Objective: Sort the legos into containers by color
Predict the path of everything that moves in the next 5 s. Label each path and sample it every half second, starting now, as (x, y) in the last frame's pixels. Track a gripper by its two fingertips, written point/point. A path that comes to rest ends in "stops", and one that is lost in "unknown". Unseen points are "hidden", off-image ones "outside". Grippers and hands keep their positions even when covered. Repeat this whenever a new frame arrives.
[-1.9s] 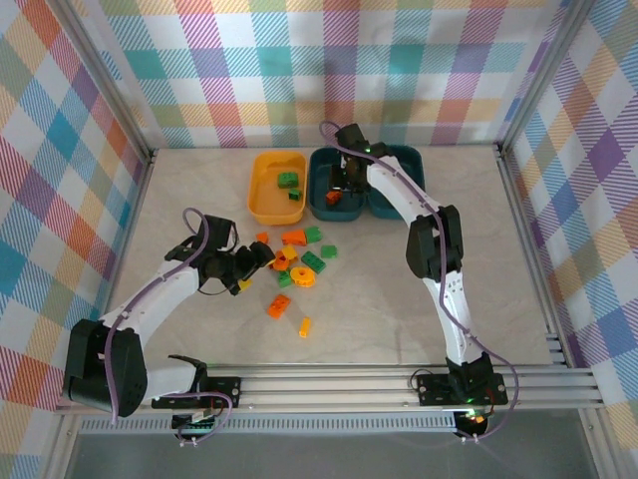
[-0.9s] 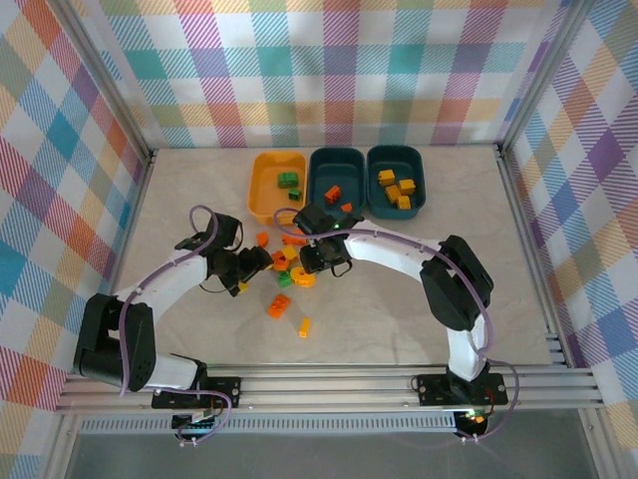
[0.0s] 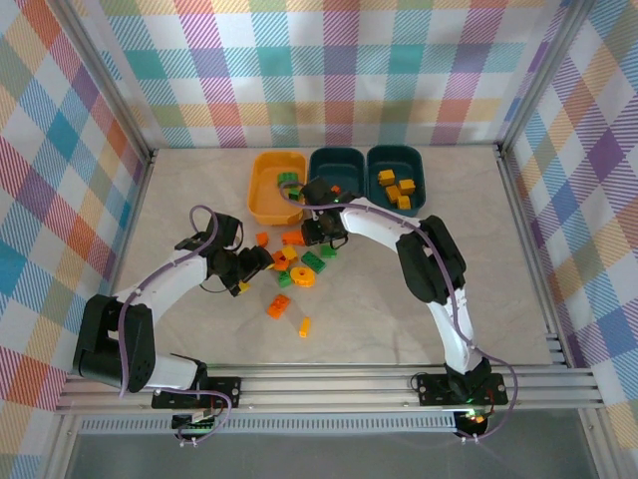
light green lego brick: hidden (314, 236) (314, 236) hidden (328, 233) hidden hidden (283, 211) stops
robot's left gripper: (250, 284)/(270, 267) (250, 284)/(270, 267) (250, 284)/(270, 267) (250, 284)/(270, 267) (250, 284)/(270, 267) (250, 284)/(270, 267) (235, 279)/(253, 259) stops
robot's right gripper: (311, 238)/(327, 234) (303, 234)/(321, 230) (321, 240)/(339, 237) (324, 233)/(344, 231) (319, 229)/(337, 228) (320, 236)/(335, 234) (286, 195)/(300, 193) (276, 199)/(294, 196) (286, 232)/(302, 227) (271, 279)/(287, 273) (271, 281)/(282, 275)

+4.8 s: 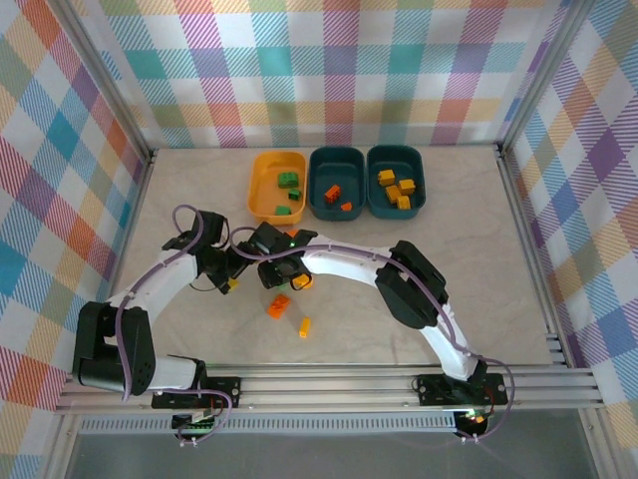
green square lego brick: (283, 284) hidden hidden hidden (295, 204) (291, 204) (290, 205) (290, 205) (290, 205) hidden (290, 205)
orange rectangular lego brick: (278, 305) (278, 305) (278, 305) (278, 305) (278, 305) (278, 305) (281, 303) (285, 300) (288, 297) (336, 218) (339, 202)
robot's left gripper: (238, 281)/(256, 261) (237, 282)/(256, 262) (237, 282)/(256, 262) (239, 289)/(258, 270) (242, 292)/(261, 273) (260, 292)/(286, 288) (269, 304)/(290, 306) (276, 310)/(291, 312) (284, 295)/(294, 296) (329, 219)/(339, 219) (331, 197)/(346, 195)
robot's right gripper: (269, 278)/(283, 272) (272, 280)/(281, 276) (273, 266)/(282, 262) (285, 183)/(294, 182) (277, 188)/(293, 186) (317, 202)/(338, 201) (343, 219)/(365, 220) (348, 217)/(369, 218) (355, 217)/(376, 219) (374, 228)/(394, 235) (397, 219)/(418, 230)

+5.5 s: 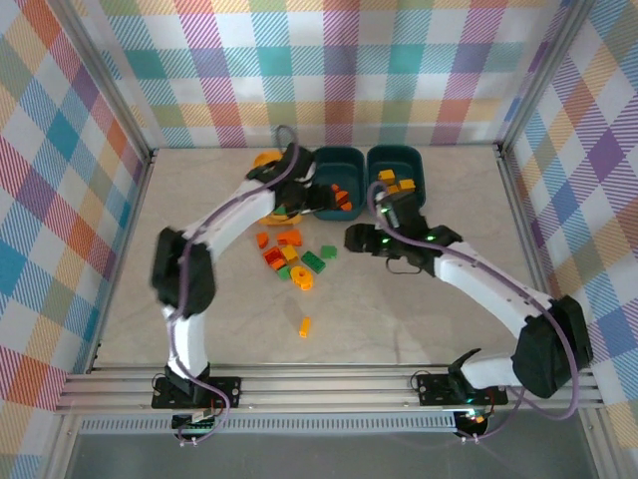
small green lego block: (284, 272) (284, 272) (284, 272) hidden (284, 272) hidden hidden hidden hidden (297, 262) (297, 262)
narrow yellow lego brick: (304, 327) (304, 327) (305, 325) (338, 269) (382, 192) (382, 187) (382, 187) (382, 187) hidden hidden hidden
robot's left gripper: (305, 208)/(329, 204) (227, 296)/(253, 282) (218, 304)/(244, 285) (231, 305)/(256, 287) (280, 273)/(301, 252) (299, 274)/(319, 254) (301, 272)/(327, 268) (299, 280)/(315, 282) (305, 276)/(319, 278) (380, 218)/(394, 220) (390, 195)/(406, 195)
robot's right gripper: (348, 239)/(370, 241) (301, 308)/(326, 300) (296, 322)/(308, 320) (324, 254)/(329, 254) (380, 181)/(393, 185) (388, 200)/(409, 207) (388, 238)/(411, 244) (392, 238)/(416, 245) (402, 238)/(425, 247) (431, 243)/(452, 262) (431, 243)/(451, 263)

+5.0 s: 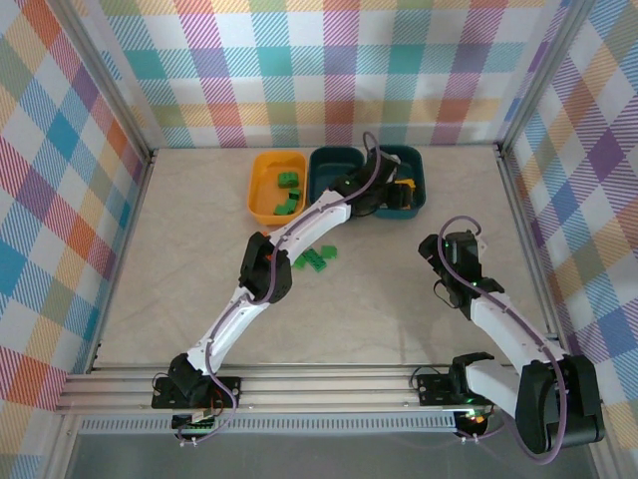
robot's left gripper: (390, 195)/(406, 195) (372, 189)/(394, 188) (294, 219)/(318, 217) (286, 234)/(306, 235) (288, 239)/(306, 239) (288, 239)/(310, 241) (287, 249)/(306, 251) (288, 249)/(306, 251) (289, 249)/(307, 250) (293, 247)/(305, 248) (301, 236)/(315, 237)
robot's right gripper: (431, 243)/(451, 263) (426, 241)/(446, 260) (421, 240)/(440, 257) (417, 243)/(436, 260) (416, 244)/(435, 261) (414, 245)/(433, 261) stops

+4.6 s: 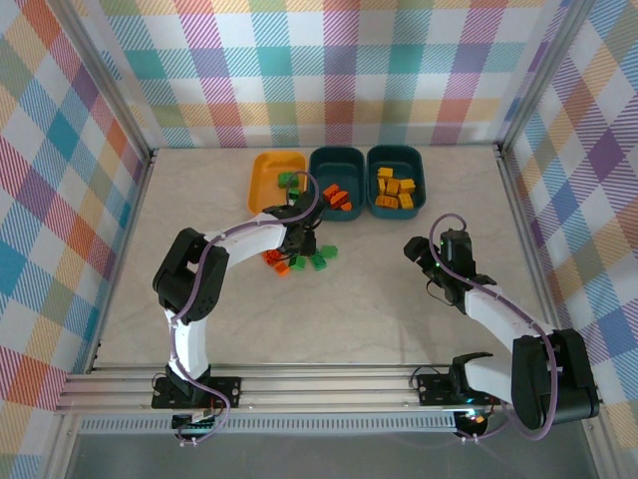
robot's left gripper: (293, 247)/(305, 248) (309, 228)/(323, 229) (373, 193)/(387, 194) (385, 193)/(400, 194) (381, 195)/(404, 196) (285, 219)/(310, 209) (234, 280)/(259, 264) (230, 277)/(256, 261) (230, 281)/(256, 265) (227, 282)/(253, 266) (239, 287)/(264, 272)
robot's right gripper: (412, 246)/(430, 262) (412, 246)/(430, 262) (414, 245)/(433, 262) (415, 242)/(434, 259) (415, 242)/(434, 259) (359, 245)/(381, 247) (307, 281)/(328, 270) (312, 278)/(332, 268) (313, 274)/(333, 264) (310, 265)/(322, 258) (312, 222)/(322, 219)

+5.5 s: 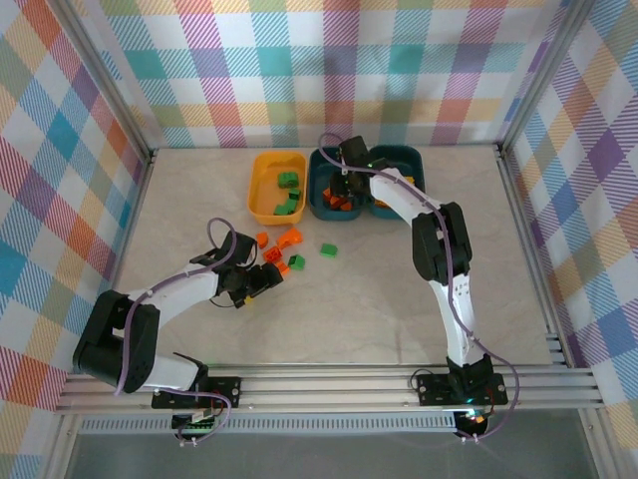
small green lego block: (297, 262) (297, 262) (297, 262) hidden hidden hidden hidden (283, 190) stops
robot's left gripper: (254, 296)/(277, 282) (250, 293)/(274, 279) (246, 289)/(270, 275) (229, 304)/(253, 286) (226, 308)/(251, 290) (225, 308)/(250, 290) (235, 305)/(260, 287) (242, 299)/(266, 281) (255, 295)/(278, 278) (259, 293)/(281, 277) (259, 291)/(281, 275)
robot's right gripper: (335, 188)/(344, 188) (298, 197)/(308, 195) (298, 206)/(318, 203) (284, 270)/(302, 260) (294, 270)/(311, 260) (296, 260)/(304, 255) (275, 214)/(284, 210) (284, 200)/(301, 195) (310, 250)/(333, 239) (322, 250)/(344, 240) (333, 244)/(342, 242)

